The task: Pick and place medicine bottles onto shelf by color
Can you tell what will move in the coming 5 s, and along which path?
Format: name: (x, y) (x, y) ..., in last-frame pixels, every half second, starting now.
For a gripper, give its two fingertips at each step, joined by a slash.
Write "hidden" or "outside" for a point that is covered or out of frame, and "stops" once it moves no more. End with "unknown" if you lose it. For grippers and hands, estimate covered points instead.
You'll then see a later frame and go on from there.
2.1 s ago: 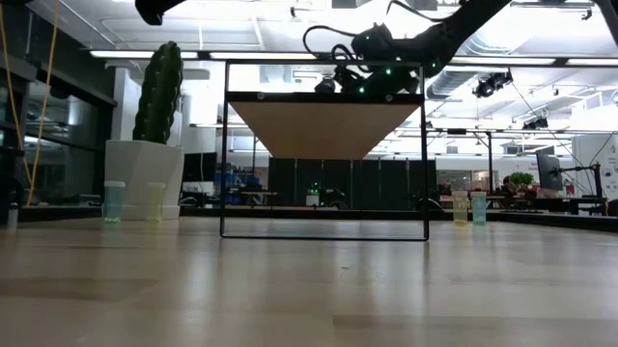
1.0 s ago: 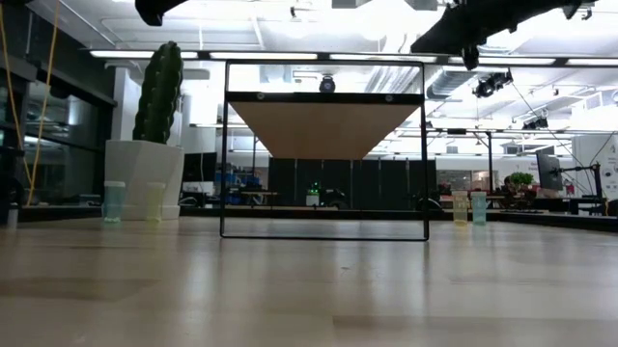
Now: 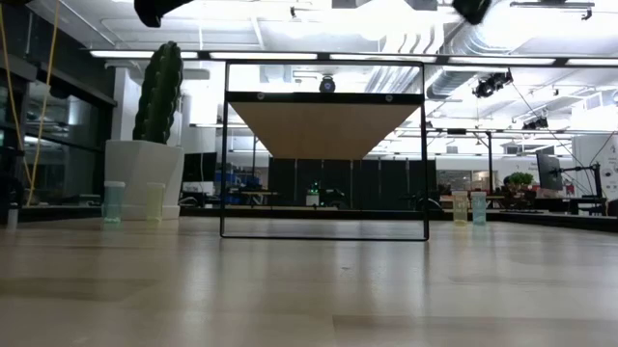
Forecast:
robot's right gripper: outside outside outside outside outside outside outside outside outside outside (382, 65)/(390, 66)

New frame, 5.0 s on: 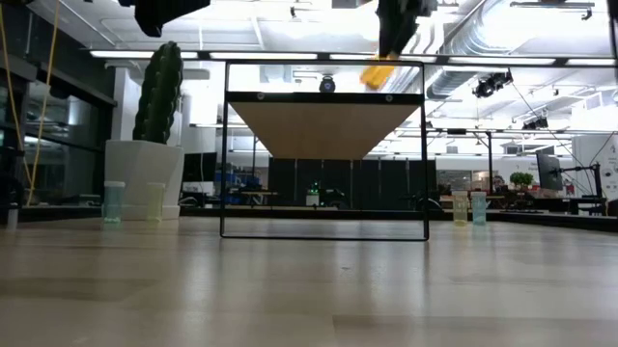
orange medicine bottle: (380, 68) hidden hidden hidden (281, 30) (274, 27) (279, 33) (302, 56) (325, 86) hidden hidden
robot's left gripper: outside (225, 8)/outside (227, 15)/outside (236, 38)/(242, 29) (257, 20)/(257, 20) (259, 17)/(259, 17) (264, 28)/(264, 28) (252, 34)/(252, 34) (219, 13)/(219, 13) stops
robot's right gripper: (382, 65)/(390, 66) (351, 105)/(356, 102) (345, 97)/(349, 98) (308, 29)/(309, 43) (294, 15)/(295, 30) (288, 12)/(290, 27) (286, 14)/(288, 27) (294, 32)/(296, 40) (329, 89)/(337, 89) (328, 109)/(336, 109) (328, 122)/(336, 121)

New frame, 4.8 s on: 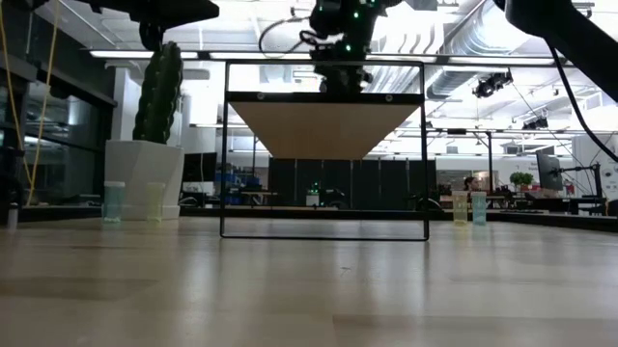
robot's left gripper: (219, 10)/(219, 10) (220, 10)/(220, 10) (220, 10)/(220, 10) (219, 11)/(219, 11) (219, 11)/(219, 11) (219, 12)/(219, 12) (213, 8)/(213, 8) (208, 1)/(208, 1) (213, 14)/(213, 14) (217, 25)/(218, 22) (219, 35)/(223, 26)
robot's right gripper: (330, 116)/(339, 116) (326, 121)/(335, 120) (329, 122)/(338, 122) (327, 125)/(336, 125) (326, 127)/(338, 126) (335, 93)/(345, 94) (377, 66)/(384, 73) (400, 44)/(400, 66) (400, 33)/(397, 49) (401, 14)/(399, 29) (435, 120)/(460, 120)

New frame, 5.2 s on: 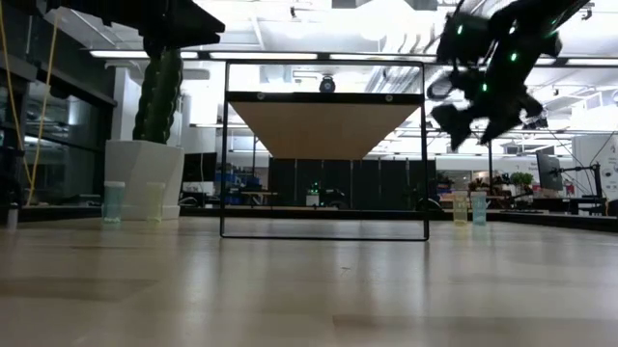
robot's right gripper: (453, 153)/(480, 148) (465, 185)/(492, 178) (470, 201)/(494, 194) (474, 201)/(486, 198) (470, 184)/(481, 181) (383, 88)/(390, 89) (292, 77)/(298, 77) (275, 111)/(280, 109) (279, 113)/(285, 112) (276, 113)/(281, 112) (275, 117)/(280, 116)

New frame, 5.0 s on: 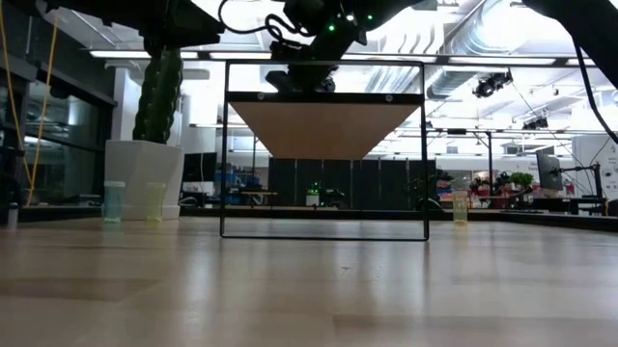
robot's left gripper: (221, 38)/(225, 30) (221, 38)/(225, 30) (221, 38)/(225, 30) (221, 38)/(225, 30) (221, 38)/(225, 30) (220, 41)/(224, 33) (220, 41)/(224, 33) (218, 48)/(223, 41) (139, 124)/(153, 120) (107, 161)/(118, 168) (113, 183)/(120, 192)
robot's right gripper: (275, 117)/(280, 116) (274, 116)/(280, 115) (275, 117)/(281, 115) (274, 118)/(285, 114) (280, 98)/(288, 96) (335, 53)/(340, 55) (381, 22)/(386, 33) (385, 32)/(389, 41) stops

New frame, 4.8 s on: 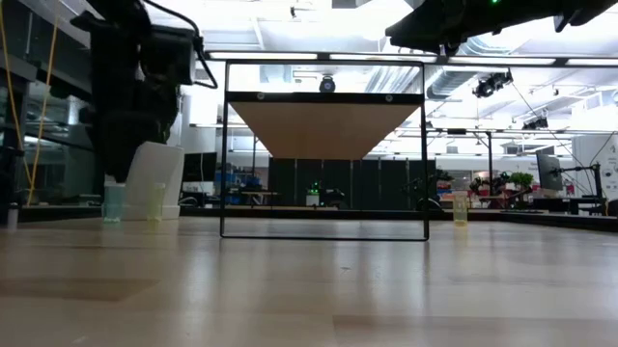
blue medicine bottle: (114, 201) (114, 201) (113, 197) (128, 155) (200, 69) (288, 84) hidden hidden hidden hidden hidden
robot's left gripper: (113, 177)/(121, 184) (110, 189)/(115, 199) (113, 189)/(115, 195) (120, 142)/(122, 145) (197, 57)/(201, 54) (288, 74)/(291, 73) (308, 104)/(308, 108) (304, 114)/(304, 117) stops

